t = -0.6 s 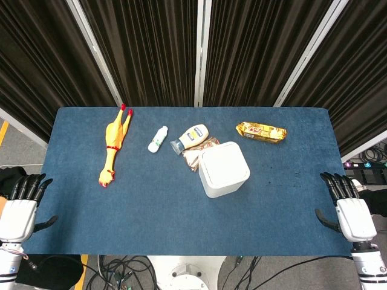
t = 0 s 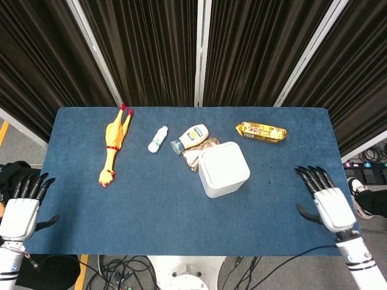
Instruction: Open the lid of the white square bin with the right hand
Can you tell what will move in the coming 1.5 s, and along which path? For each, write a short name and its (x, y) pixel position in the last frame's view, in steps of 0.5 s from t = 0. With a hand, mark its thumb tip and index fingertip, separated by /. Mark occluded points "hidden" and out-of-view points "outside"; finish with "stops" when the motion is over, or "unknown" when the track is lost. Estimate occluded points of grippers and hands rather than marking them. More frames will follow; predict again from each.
right robot hand: (297, 205)/(296, 169) (243, 190)/(229, 167) (233, 192)/(221, 176) (266, 189)/(259, 162)

